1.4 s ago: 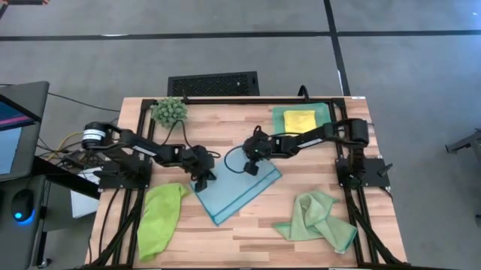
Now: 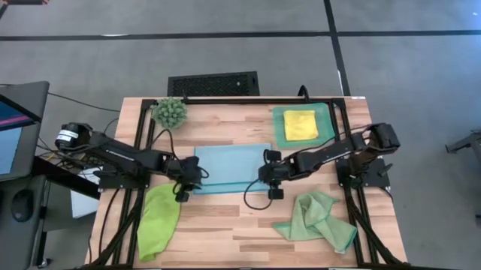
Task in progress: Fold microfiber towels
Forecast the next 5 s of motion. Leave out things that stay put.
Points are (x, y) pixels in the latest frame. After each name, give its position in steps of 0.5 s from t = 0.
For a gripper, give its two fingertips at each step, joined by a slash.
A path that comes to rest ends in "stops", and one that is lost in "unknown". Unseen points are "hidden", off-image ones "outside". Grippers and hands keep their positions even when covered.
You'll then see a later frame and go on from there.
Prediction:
robot's left gripper: (202, 185)/(201, 188) (197, 183)/(195, 188) (197, 181)/(195, 185) (197, 181)/(194, 185) (197, 181)/(195, 185) (197, 181)/(195, 185) (197, 181)/(195, 185) (197, 180)/(195, 184) (197, 180)/(197, 180) (197, 177)/(197, 177) (195, 172)/(195, 172)
robot's right gripper: (263, 178)/(263, 175) (268, 180)/(267, 175) (270, 179)/(270, 174) (276, 183)/(275, 179) (277, 181)/(274, 178) (274, 182)/(271, 179) (274, 180)/(271, 177) (273, 179)/(271, 178) (272, 178)/(271, 178) (274, 176)/(274, 176) (275, 177)/(275, 177)

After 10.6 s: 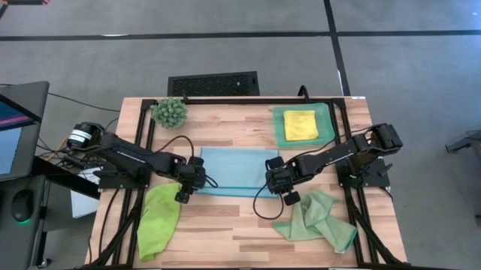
robot's left gripper: (200, 182)/(198, 189) (202, 182)/(199, 188) (201, 184)/(200, 187) (203, 181)/(203, 181) (204, 170)/(204, 170) (201, 167)/(201, 167) (201, 174)/(201, 174) (204, 160)/(204, 160) (205, 145)/(205, 145) (202, 165)/(202, 165) (202, 166)/(202, 166)
robot's right gripper: (276, 187)/(274, 182) (276, 187)/(274, 182) (276, 187)/(274, 182) (275, 185)/(275, 185) (276, 180)/(276, 180) (278, 177)/(278, 177) (276, 184)/(276, 184) (277, 168)/(277, 168) (281, 158)/(281, 158) (280, 179)/(280, 179) (276, 191)/(276, 191)

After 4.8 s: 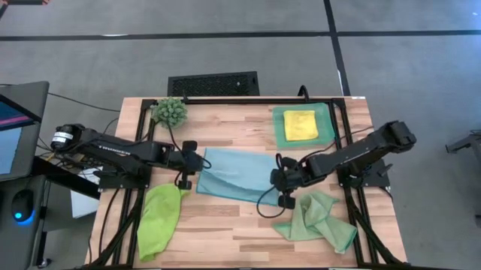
robot's left gripper: (202, 168)/(202, 168) (201, 171)/(201, 171) (201, 178)/(201, 178) (199, 187)/(198, 191) (215, 171)/(214, 173) (213, 173)/(213, 173) (213, 161)/(213, 161) (212, 164)/(212, 164) (205, 173)/(205, 173) (205, 181)/(205, 181) (218, 176)/(218, 176)
robot's right gripper: (276, 187)/(276, 187) (276, 199)/(276, 199) (273, 214)/(273, 214) (273, 217)/(273, 214) (273, 199)/(273, 193) (274, 179)/(274, 179) (263, 160)/(263, 160) (266, 173)/(266, 173) (256, 163)/(256, 163) (252, 154)/(252, 154) (244, 148)/(244, 148)

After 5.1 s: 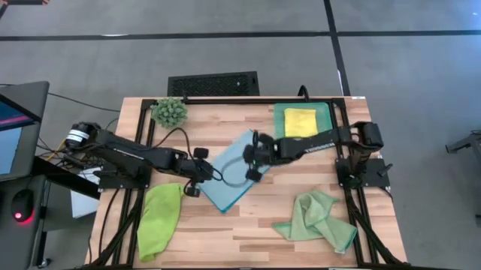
blue microfiber towel: (236, 171) (234, 174) (232, 176) stops
robot's left gripper: (211, 175)/(211, 175) (203, 180)/(203, 180) (213, 192)/(213, 192) (201, 192)/(201, 192) (202, 204)/(202, 204) (206, 209)/(206, 209) (209, 211)/(209, 211) (203, 212)/(203, 212) (205, 215)/(205, 216) stops
robot's right gripper: (249, 156)/(249, 156) (263, 161)/(263, 161) (255, 150)/(255, 150) (237, 195)/(237, 195) (236, 212)/(236, 212) (245, 207)/(245, 207) (243, 212)/(243, 212) (247, 215)/(247, 215) (248, 221)/(247, 218) (250, 224)/(249, 212) (247, 225)/(245, 214)

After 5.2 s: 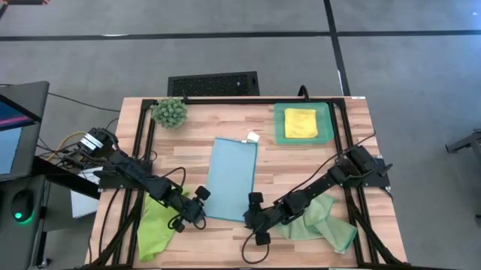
blue microfiber towel: (230, 179) (230, 179) (232, 181) (235, 187) (238, 193) (240, 198) (242, 195) (242, 167) (241, 132) (240, 97) (245, 139)
robot's left gripper: (205, 212)/(203, 215) (205, 212)/(203, 214) (205, 212)/(204, 214) (207, 209)/(207, 209) (201, 217)/(201, 217) (210, 198)/(210, 198) (221, 174)/(221, 174) (230, 164)/(230, 164) (229, 104)/(229, 104) (217, 89)/(217, 89) (219, 169)/(219, 169)
robot's right gripper: (245, 227)/(244, 216) (247, 226)/(245, 216) (248, 222)/(247, 219) (249, 220)/(249, 220) (247, 229)/(247, 229) (254, 217)/(254, 217) (261, 194)/(261, 194) (262, 182)/(262, 182) (264, 111)/(264, 111) (260, 99)/(260, 99) (262, 178)/(262, 178)

